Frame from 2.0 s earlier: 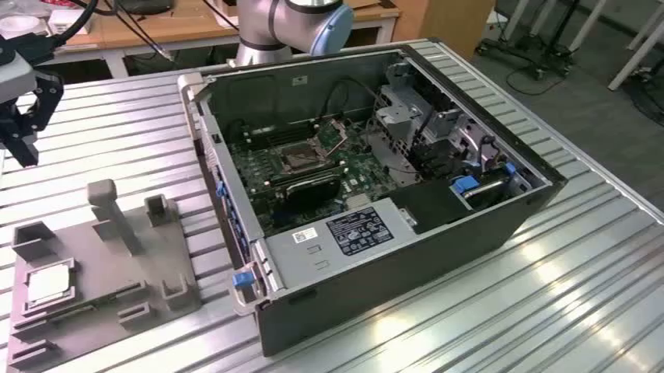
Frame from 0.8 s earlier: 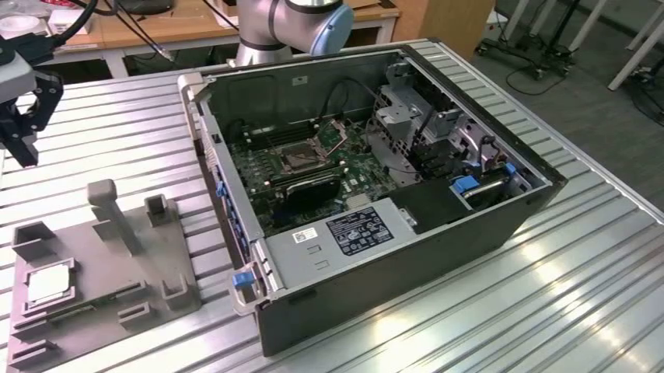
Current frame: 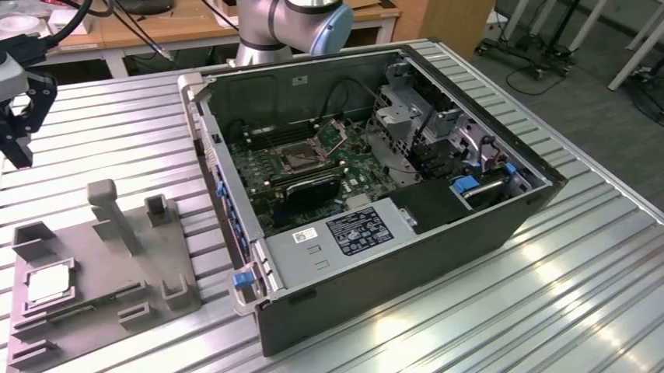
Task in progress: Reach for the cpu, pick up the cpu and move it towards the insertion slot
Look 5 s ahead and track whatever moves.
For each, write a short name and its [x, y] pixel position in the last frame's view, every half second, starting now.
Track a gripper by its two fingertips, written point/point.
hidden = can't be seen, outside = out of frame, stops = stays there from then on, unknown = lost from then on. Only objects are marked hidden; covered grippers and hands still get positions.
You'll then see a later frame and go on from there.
black two-finger gripper: [19, 168]/[29, 165] [19, 168]/[29, 165] [18, 168]/[28, 165] [17, 168]/[27, 165] [16, 169]/[26, 166] [14, 169]/[24, 166] [11, 170]/[21, 167] [7, 171]/[17, 168] [2, 173]/[12, 171] outside outside

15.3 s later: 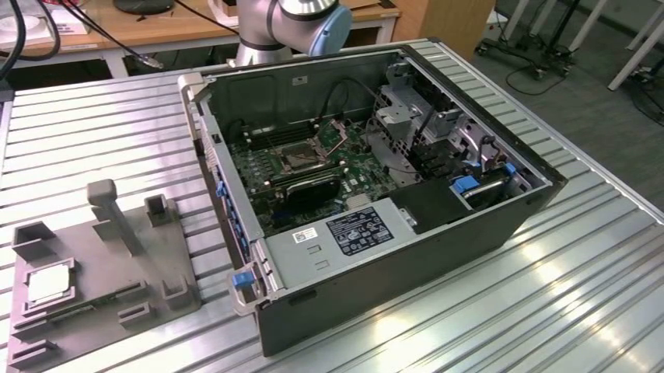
black two-finger gripper: outside outside outside [0, 223]/[20, 216] [0, 227]/[22, 220] [0, 228]/[23, 221] [0, 229]/[24, 221] [0, 231]/[25, 222] [0, 233]/[27, 224] stops

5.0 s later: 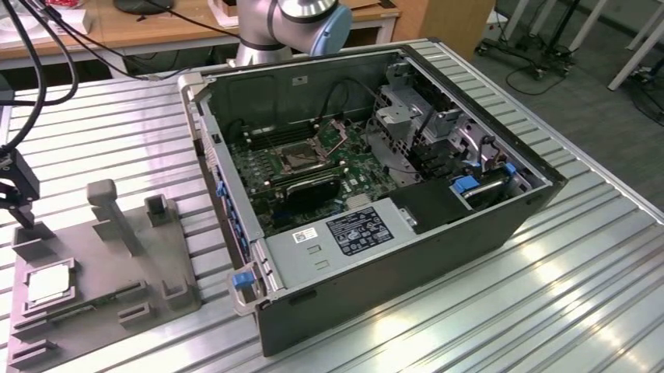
black two-finger gripper: [0, 236]/[31, 227] [0, 237]/[31, 228] [0, 237]/[31, 228] [0, 238]/[32, 229] [0, 238]/[32, 229] [0, 238]/[32, 229] [0, 241]/[34, 231] [0, 246]/[37, 235] [0, 254]/[41, 242] [1, 260]/[46, 248] [3, 264]/[52, 252]

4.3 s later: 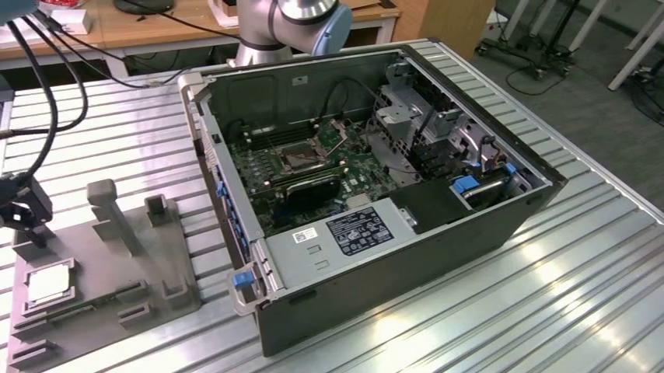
black two-finger gripper: [0, 258]/[44, 247] [2, 263]/[49, 250] [5, 267]/[55, 254] [10, 272]/[61, 258] [16, 277]/[67, 264] [20, 281]/[71, 267] [23, 283]/[74, 270] stops

